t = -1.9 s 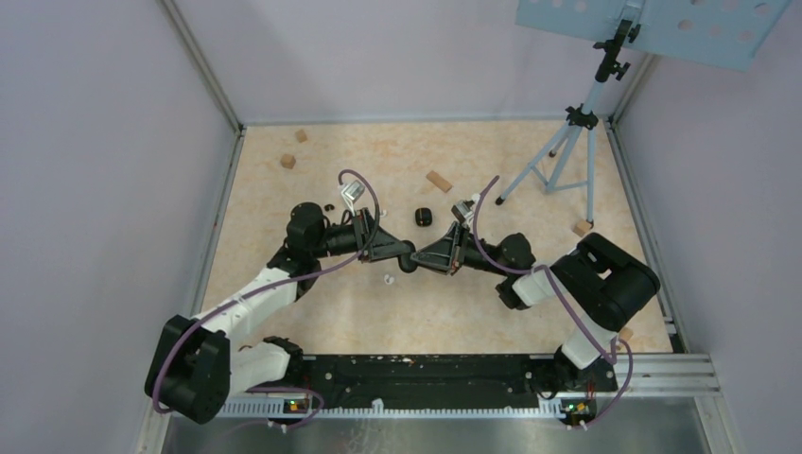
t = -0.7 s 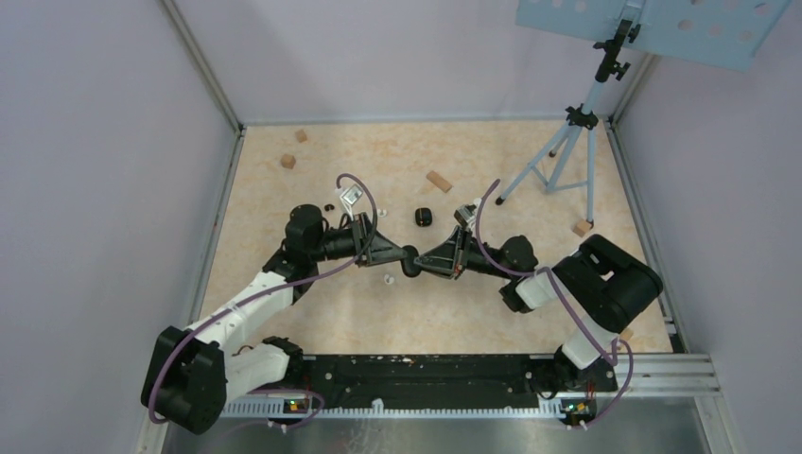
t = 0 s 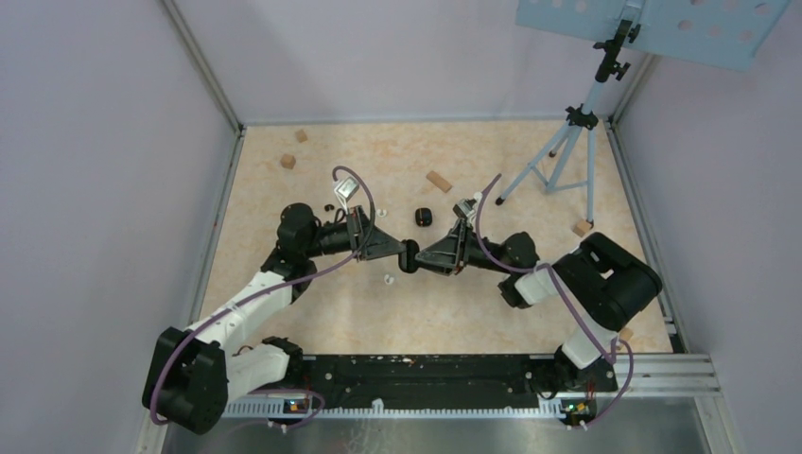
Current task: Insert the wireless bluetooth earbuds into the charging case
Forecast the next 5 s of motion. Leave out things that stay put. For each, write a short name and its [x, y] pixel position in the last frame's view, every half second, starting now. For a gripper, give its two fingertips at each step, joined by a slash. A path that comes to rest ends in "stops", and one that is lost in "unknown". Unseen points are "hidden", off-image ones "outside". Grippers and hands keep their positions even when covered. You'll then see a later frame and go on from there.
black oval charging case: [409, 256] [407, 255] [405, 256] [404, 258] [404, 259] [405, 262] [417, 252] [430, 235] [426, 234] [420, 236] [415, 237]
robot's left gripper: [406, 248]/[406, 246] [403, 247]/[403, 246] [401, 248]/[401, 246] [400, 248]/[401, 247] [400, 251]/[401, 250] [391, 242]/[400, 240] [378, 249]/[392, 248] [389, 258]/[401, 252] [393, 239]/[405, 235] [408, 238]/[416, 236] [409, 238]/[415, 237]
robot's right gripper: [414, 255]/[412, 260] [419, 248]/[417, 252] [419, 245]/[419, 247] [407, 253]/[412, 253] [403, 258]/[405, 258] [405, 260]/[407, 260] [420, 250]/[423, 252] [435, 235]/[436, 239] [424, 232]/[424, 235] [417, 235]/[417, 237] [417, 236]/[417, 238]

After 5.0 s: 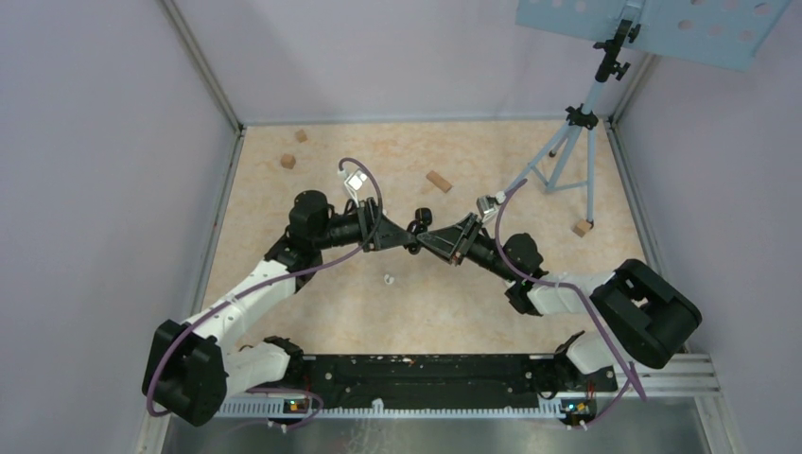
black oval charging case: [415, 237] [414, 238] [414, 238] [414, 240] [414, 240] [415, 240] [414, 239] [414, 245] [413, 256] [412, 261] [412, 264]
robot's left gripper: [409, 238]/[415, 237] [408, 233]/[412, 232] [408, 235]/[411, 235] [408, 237]/[412, 236] [407, 240]/[412, 238] [408, 244]/[411, 243] [407, 243]/[410, 242] [408, 249]/[411, 250] [404, 260]/[405, 262] stops
robot's right gripper: [417, 236]/[417, 238] [416, 237]/[416, 239] [416, 237]/[416, 240] [416, 238]/[416, 241] [416, 239]/[416, 241] [416, 239]/[416, 242] [416, 238]/[418, 244] [444, 224]/[459, 222] [431, 254]/[438, 245] [420, 244]/[425, 237] [408, 263]/[412, 259]

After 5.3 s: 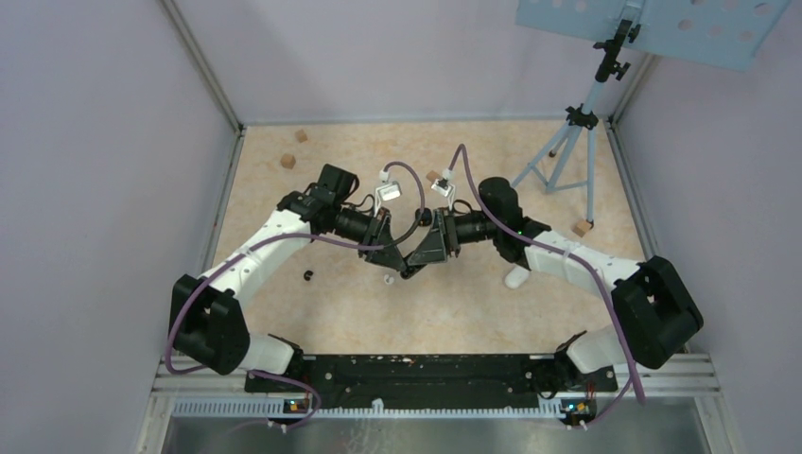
robot's left gripper: [405, 265]/[406, 267] [405, 266]/[406, 269] [406, 267]/[407, 270] [406, 268]/[407, 271] [406, 269]/[407, 272] [406, 270]/[407, 272] [405, 269]/[406, 272] [405, 269]/[406, 272] [405, 269]/[406, 272] [399, 260]/[407, 275] [379, 232]/[398, 250]

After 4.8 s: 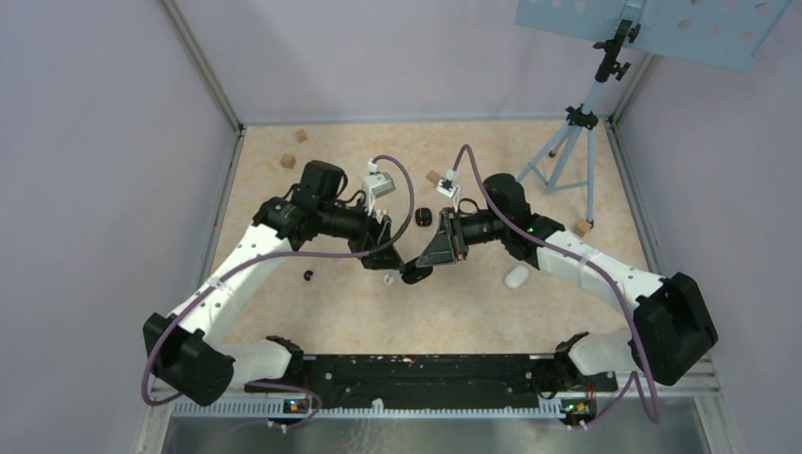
black oval charging case: [416, 270] [420, 243] [426, 220] [424, 211] [420, 213] [419, 213] [419, 213] [421, 224] [425, 242] [427, 251] [426, 253]
robot's left gripper: [391, 245]/[404, 265] [363, 224]/[389, 228] [391, 235]/[400, 230] [403, 222]/[406, 222] [409, 220]/[412, 219] [411, 216]/[413, 216] [412, 215]/[412, 215] [413, 223]/[413, 223] [422, 239]/[422, 239] [421, 246]/[421, 247] [421, 247]/[421, 248]
robot's right gripper: [416, 264]/[417, 261] [422, 237]/[425, 236] [434, 211]/[435, 213] [431, 208]/[431, 210] [428, 209]/[428, 211] [426, 210]/[425, 212] [425, 210]/[425, 212] [433, 213]/[436, 218] [428, 232]/[436, 230] [432, 242]/[436, 234] [428, 256]/[432, 249]

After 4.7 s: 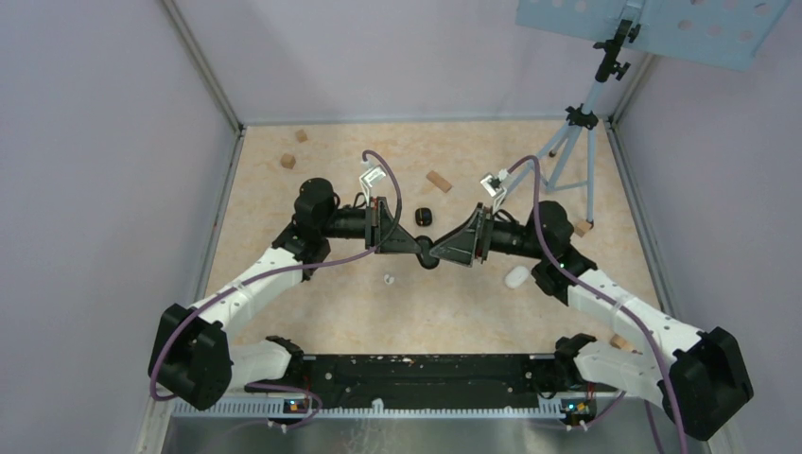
black oval charging case: [426, 252] [426, 254] [426, 257] [425, 259] [424, 261] [421, 267] [416, 276] stops
robot's left gripper: [421, 246]/[421, 247] [421, 247]/[421, 248] [417, 253]/[417, 254] [417, 255]/[417, 256] [416, 257]/[416, 258] [416, 258]/[415, 260] [408, 270]/[407, 272] stops
robot's right gripper: [429, 251]/[433, 243] [429, 256]/[435, 250] [439, 253]/[437, 247] [435, 258]/[431, 254] [428, 260]/[427, 259] [429, 263]/[424, 259] [432, 269]/[423, 270] [427, 277]/[421, 276] [425, 278]/[421, 278] stops

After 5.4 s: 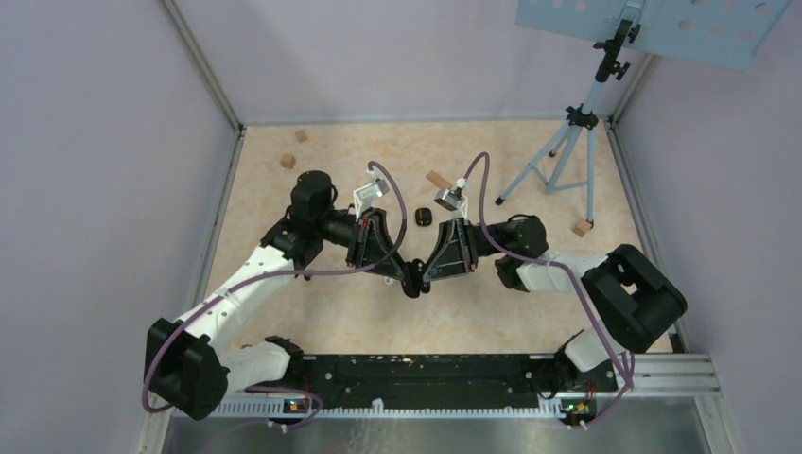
black oval charging case: [415, 278] [415, 267] [415, 255] stops
robot's left gripper: [407, 272]/[406, 274] [405, 251]/[402, 261] [365, 217]/[380, 220] [388, 250]/[406, 249] [402, 249]/[417, 246] [411, 250]/[418, 248] stops
robot's right gripper: [420, 278]/[417, 278] [419, 273]/[416, 273] [414, 253]/[415, 254] [421, 254]/[425, 255] [422, 253]/[425, 254] [421, 253]/[425, 254] [419, 250]/[428, 255] [426, 253]/[430, 256] [426, 249]/[428, 251] [421, 240]/[430, 241] [413, 247]/[428, 248]

